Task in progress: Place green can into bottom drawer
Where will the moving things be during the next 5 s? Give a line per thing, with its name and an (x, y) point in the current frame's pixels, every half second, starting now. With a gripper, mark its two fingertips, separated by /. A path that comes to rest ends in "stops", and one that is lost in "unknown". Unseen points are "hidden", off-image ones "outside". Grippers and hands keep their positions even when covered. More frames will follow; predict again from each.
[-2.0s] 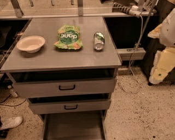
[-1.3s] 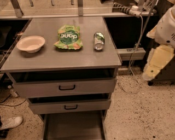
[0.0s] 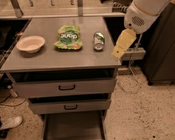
robot gripper: (113, 59)/(127, 26) (100, 53)/(118, 25) (95, 49)/(114, 25) (92, 46)/(114, 26) (89, 42)/(113, 27) (88, 41)/(113, 27) (88, 41)/(113, 28) (87, 43)/(112, 30) (86, 46)/(110, 33) (87, 46)/(109, 35) (89, 47)/(109, 36)

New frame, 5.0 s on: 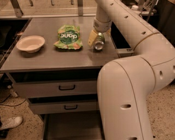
green soda can: (99, 41) (99, 41) (100, 40) (101, 40) (105, 40) (111, 47) (113, 49) (120, 52) (123, 59) (125, 68) (127, 77)
robot gripper: (89, 47)/(109, 36) (91, 47)/(107, 37) (93, 46)/(106, 38) (95, 47)/(107, 39) (99, 48)/(111, 40) (105, 53)/(117, 46) (106, 55)/(119, 48) (112, 58)/(127, 50) (115, 65)/(131, 58) (117, 75)/(133, 67) (118, 84)/(135, 77)

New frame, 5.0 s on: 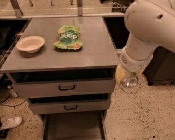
green soda can: (127, 77) (124, 90) (120, 102) (117, 113) (113, 122) (110, 130) (104, 139) hidden hidden (92, 139) (92, 139)
robot gripper: (118, 84)/(135, 77) (114, 96)/(132, 89) (111, 107)/(128, 100) (108, 118)/(125, 111) (105, 127)/(121, 121) (102, 135)/(118, 129) (95, 139)/(111, 139) (92, 139)/(107, 139) (90, 139)/(104, 139) (88, 139)/(99, 139) (86, 139)/(97, 139)

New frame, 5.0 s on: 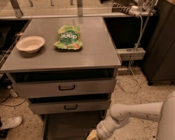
green soda can: (92, 139) (89, 139) (87, 139) (84, 139) (80, 139) (78, 138) (76, 136) (75, 134) (75, 133) stops
robot gripper: (86, 139)/(97, 139) (84, 139)/(94, 139) (82, 139)/(92, 139) (80, 139)/(89, 139) (77, 139)/(85, 139) (76, 138)/(83, 139) (74, 136)/(81, 139) (72, 135)/(79, 138) (72, 133)/(79, 136) stops

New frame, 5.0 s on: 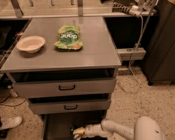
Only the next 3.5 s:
green soda can: (75, 133) (76, 133) (77, 134) (78, 134) stops
robot gripper: (73, 133)/(79, 136) (74, 133)/(79, 136) (74, 134)/(80, 137) (75, 134)/(81, 137) (75, 135)/(81, 138) (75, 135)/(81, 138) (75, 135)/(81, 138) (75, 135)/(83, 138)

